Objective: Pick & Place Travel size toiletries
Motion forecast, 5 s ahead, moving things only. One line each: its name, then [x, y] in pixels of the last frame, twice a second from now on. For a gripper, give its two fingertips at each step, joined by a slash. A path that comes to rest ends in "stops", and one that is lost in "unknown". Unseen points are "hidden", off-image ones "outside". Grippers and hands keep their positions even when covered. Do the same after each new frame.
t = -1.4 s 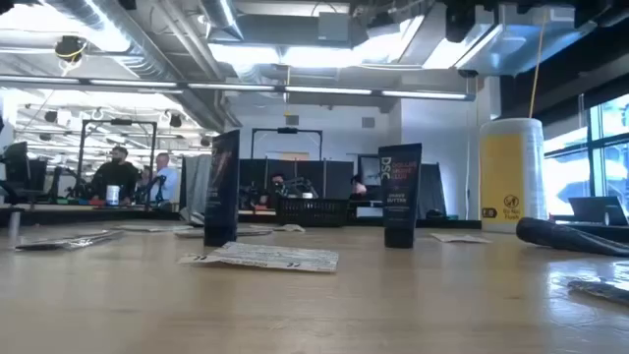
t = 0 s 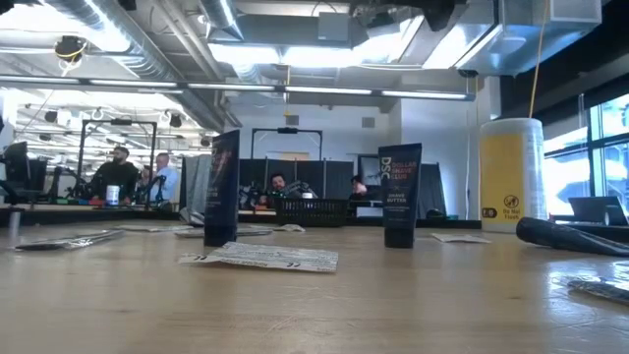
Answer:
dark blue shave butter tube: [400, 195] [400, 195] [400, 195] [400, 195] [400, 195] [400, 195] [400, 195] [398, 195] [409, 194] [429, 192] [497, 132]
robot's left gripper: outside outside outside outside outside [161, 40]/[168, 38] stops
robot's right gripper: outside/[380, 2] [385, 24]/[383, 37] [380, 15]/[378, 28] [384, 55]/[384, 63] [391, 94]/[392, 103] [404, 122]/[405, 130] [403, 144]/[405, 147] [401, 153]/[402, 155] [402, 158]/[402, 158] [433, 146]/[433, 146] [512, 91]/[512, 91]

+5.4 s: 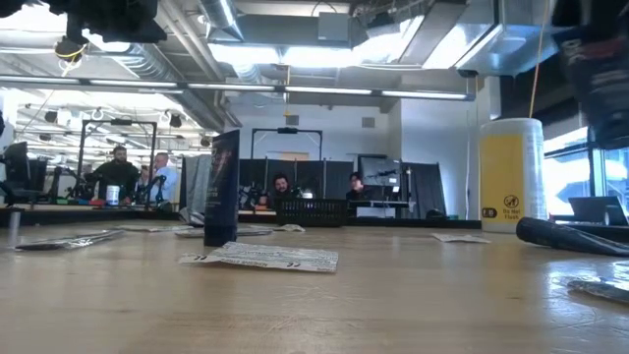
robot's right gripper: [612, 34]/[612, 34] outside outside outside outside outside outside outside [626, 48]/[627, 56] [584, 62]/[585, 64] [556, 64]/[557, 65]

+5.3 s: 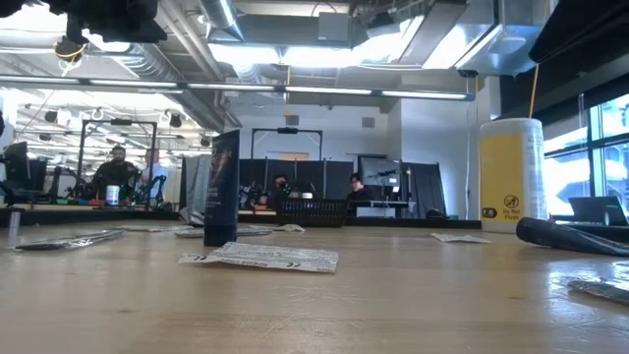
robot's left gripper: [161, 40]/[168, 38] [161, 40]/[168, 39] [161, 40]/[168, 39] [161, 40]/[168, 39] [161, 40]/[168, 39] [161, 40]/[168, 39] [161, 40]/[168, 39] [160, 40]/[167, 42] [172, 32]/[178, 30] [191, 12]/[194, 6] [237, 23]/[247, 19]
robot's right gripper: [532, 59]/[533, 60] [528, 57]/[529, 59] [527, 60]/[528, 61] [529, 61]/[529, 61] [513, 83]/[513, 83] [452, 73]/[452, 73] [415, 92]/[415, 92] [434, 108]/[434, 108] [455, 58]/[455, 60] stops

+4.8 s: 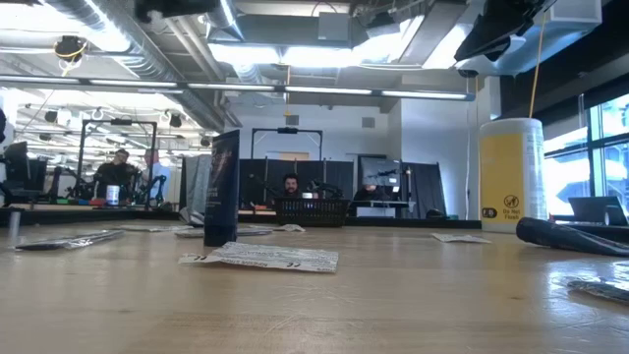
small white packet: [288, 228] [288, 228] [288, 228] [288, 228] [288, 228] [288, 228] [287, 228] [281, 227] [300, 202] [325, 171] [313, 171]
robot's left gripper: [217, 10]/[223, 6] [275, 42]/[284, 38] [284, 112]/[295, 109] [263, 170]/[279, 167] [252, 203]/[269, 203] [246, 225]/[263, 226] [251, 226]/[264, 227] [258, 227]/[258, 227] [289, 215]/[289, 215] [306, 163]/[306, 163] [296, 154]/[296, 154]

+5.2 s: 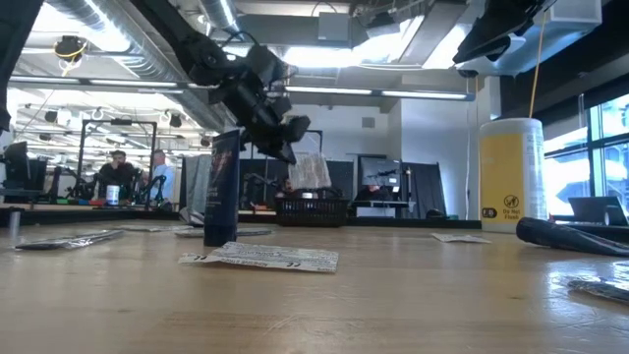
small white packet: [309, 171] [306, 185] [310, 194] [312, 215] stops
robot's left gripper: [295, 164]/[295, 164] [293, 174]/[293, 174] [297, 185]/[297, 185] [298, 186]/[304, 186] [300, 144]/[308, 142] [286, 85]/[293, 82] [232, 87]/[238, 85] [178, 91]/[178, 89] [151, 100]/[137, 96] [143, 121]/[101, 121] [144, 157]/[73, 165]

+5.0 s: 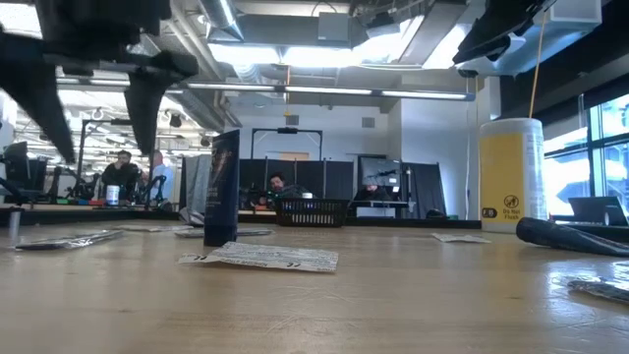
toiletry in clear plastic wrapper: [70, 240] [70, 240] [73, 238] [77, 238] [63, 236] [66, 234] [70, 232] [70, 224] [59, 191] [50, 120] hidden
robot's left gripper: [144, 157]/[73, 165] [91, 222]/outside [89, 251]/outside [83, 259]/[21, 262] [75, 259]/[30, 261] [78, 237]/[36, 239] [74, 229]/[46, 230] [71, 226]/[69, 226] [61, 192]/[60, 191] [18, 61]/[17, 60] outside

